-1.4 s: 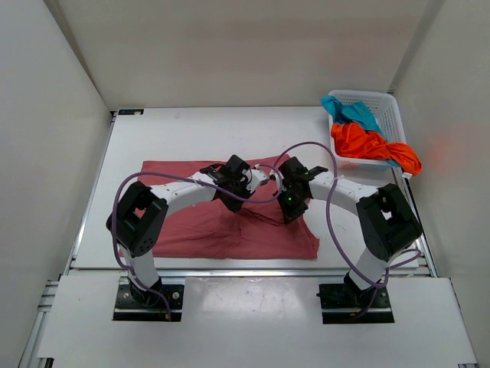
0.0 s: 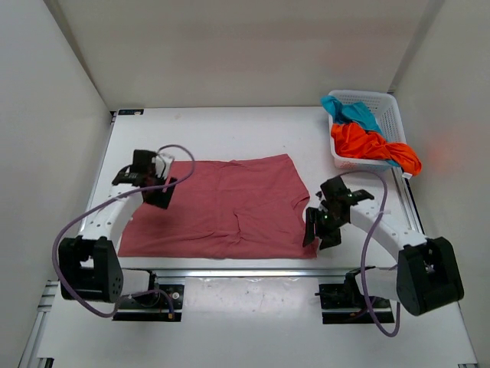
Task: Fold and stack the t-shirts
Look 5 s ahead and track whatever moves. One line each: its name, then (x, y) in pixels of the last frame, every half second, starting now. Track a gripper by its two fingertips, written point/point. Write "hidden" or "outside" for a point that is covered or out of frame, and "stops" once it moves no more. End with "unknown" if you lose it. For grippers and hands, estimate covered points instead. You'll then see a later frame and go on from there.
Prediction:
dusty red t-shirt: (222, 211) (224, 212) (227, 213) (229, 215) (229, 215) (229, 215) (229, 216) (230, 216) (228, 226) (227, 230) (227, 230)
robot's left gripper: (142, 196)/(164, 204) (116, 232)/(136, 240) (126, 241)/(126, 241) (116, 210)/(128, 214) (137, 158)/(153, 160) (143, 158)/(160, 159) (149, 163)/(162, 163) (160, 172)/(160, 172) (148, 184)/(148, 184) (147, 210)/(147, 210) (145, 205)/(145, 205)
robot's right gripper: (304, 244)/(319, 247) (306, 251)/(306, 251) (315, 256)/(315, 256) (310, 206)/(317, 209) (291, 142)/(299, 144) (290, 151)/(300, 154) (291, 161)/(298, 163) (293, 170)/(293, 170) (291, 197)/(291, 197) (293, 226)/(298, 227) (290, 217)/(299, 218)

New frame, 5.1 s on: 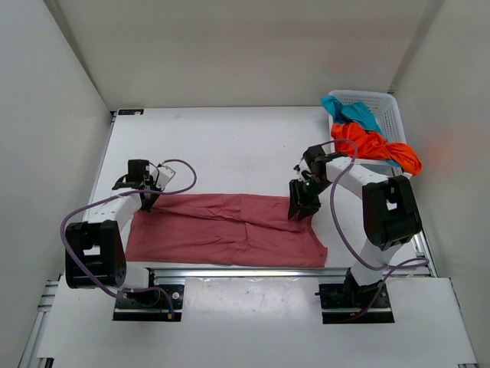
dusty red t-shirt: (227, 230) (226, 231) (225, 233) (225, 232) (225, 232) (225, 231) (218, 215) (212, 196) stops
robot's left gripper: (144, 204)/(144, 204) (144, 202)/(144, 202) (144, 203)/(144, 203) (130, 204)/(140, 212) (138, 189)/(150, 198) (134, 196)/(145, 204) (116, 210)/(129, 217) (119, 213)/(133, 219) (115, 209)/(131, 214) (115, 214)/(131, 219) (122, 207)/(138, 211)
robot's right gripper: (289, 218)/(297, 219) (293, 230)/(293, 230) (296, 236)/(296, 236) (299, 233)/(306, 235) (309, 253)/(322, 258) (316, 260)/(316, 260) (298, 185)/(298, 185) (294, 151)/(303, 153) (300, 162)/(310, 163) (293, 155)/(309, 159) (294, 156)/(308, 161)

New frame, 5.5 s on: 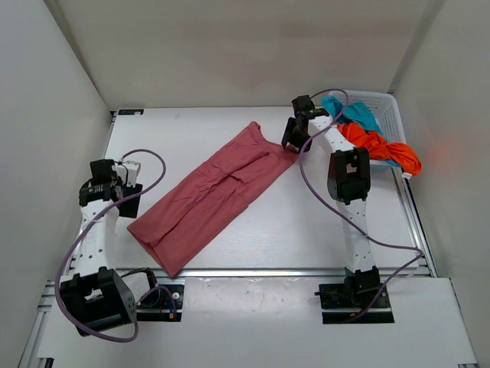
dusty red t-shirt: (212, 196) (216, 191) (220, 185) (220, 184) (220, 184) (220, 184) (226, 184) (239, 185) stops
robot's left gripper: (118, 210)/(134, 213) (122, 208)/(138, 212) (137, 208)/(150, 212) (141, 203)/(156, 207) (147, 199)/(162, 202) (151, 202)/(166, 206) (151, 200)/(166, 204) (187, 216)/(192, 231) (188, 234)/(185, 249) (198, 244)/(194, 254) (198, 247)/(198, 247)
robot's right gripper: (286, 148)/(298, 152) (285, 142)/(285, 142) (264, 101)/(284, 102) (255, 103)/(282, 103) (232, 221)/(250, 220) (212, 241)/(231, 243) (219, 249)/(219, 249) (265, 249)/(275, 254) (269, 251)/(280, 255) (265, 252)/(277, 257) (260, 253)/(271, 257)

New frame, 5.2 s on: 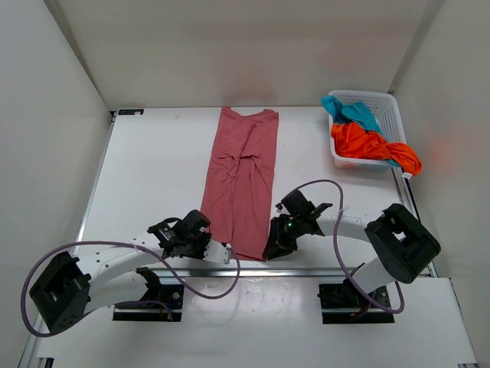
dusty red t-shirt: (239, 185) (239, 184) (240, 183) (240, 177) (241, 171) (243, 162) (244, 158) stops
robot's left gripper: (198, 246)/(198, 246) (200, 234)/(200, 234) (201, 239)/(201, 239) (201, 239)/(201, 239) (203, 216)/(203, 216) (213, 173)/(213, 173) (212, 168)/(212, 168) (211, 159)/(213, 161) (196, 142)/(202, 149) (209, 188)/(210, 198) (210, 195)/(211, 206)
robot's right gripper: (263, 255)/(267, 257) (261, 240)/(269, 244) (261, 255)/(272, 259) (261, 254)/(261, 254) (267, 227)/(267, 227) (271, 182)/(271, 182) (274, 172)/(274, 172) (273, 160)/(277, 164) (278, 157)/(280, 159) (270, 184)/(279, 189) (268, 194)/(281, 201)

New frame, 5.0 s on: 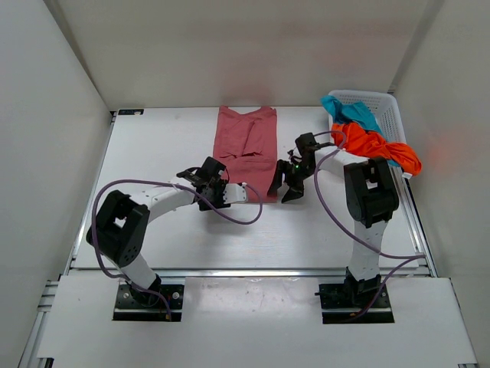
dusty red t-shirt: (244, 156) (244, 156) (244, 156) (244, 164) (245, 195) (248, 210) (251, 202) (253, 191) (255, 181) (256, 176) (256, 176)
white laundry basket with orange and teal shirts: (367, 130) (367, 130) (367, 130) (367, 130) (367, 130) (367, 130) (367, 130) (369, 129) (374, 127) stops
robot's left gripper: (210, 195)/(211, 206) (210, 194)/(211, 207) (210, 198)/(210, 198) (210, 203)/(210, 203) (199, 232)/(199, 232) (204, 228)/(204, 228) (217, 184)/(217, 184) (230, 160)/(230, 160) (236, 149)/(236, 149) (225, 137)/(243, 147) (210, 161)/(227, 170)
robot's right gripper: (268, 194)/(281, 201) (267, 192)/(279, 199) (267, 196)/(275, 200) (271, 203)/(271, 203) (270, 241)/(270, 241) (271, 267)/(271, 267) (279, 207)/(279, 207) (286, 196)/(286, 196) (291, 178)/(292, 181) (299, 149)/(302, 154) (275, 179)/(284, 187)

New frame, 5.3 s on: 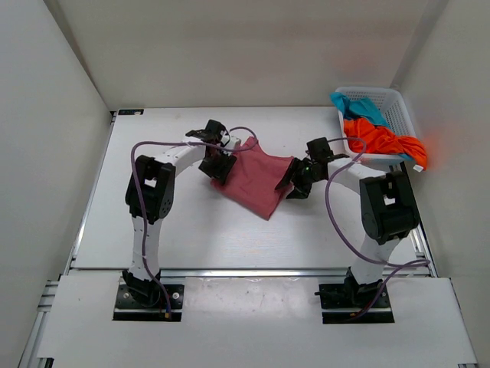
dusty red t-shirt: (256, 176) (253, 189) (251, 194) (251, 194) (251, 194) (249, 194) (248, 197) stops
robot's left gripper: (213, 177)/(224, 183) (215, 201)/(218, 203) (201, 199)/(214, 206) (208, 166)/(222, 171) (215, 160)/(229, 165) (226, 167)/(226, 167) (230, 164)/(230, 164) (219, 158)/(228, 160) (195, 175)/(206, 176) (189, 182)/(200, 184) (191, 188)/(201, 189)
robot's right gripper: (276, 189)/(286, 197) (278, 205)/(278, 205) (284, 207)/(287, 208) (291, 180)/(298, 183) (284, 184)/(289, 185) (282, 187)/(282, 187) (280, 207)/(280, 207) (289, 190)/(298, 194) (255, 156)/(273, 157) (243, 181)/(258, 180) (251, 180)/(251, 180)

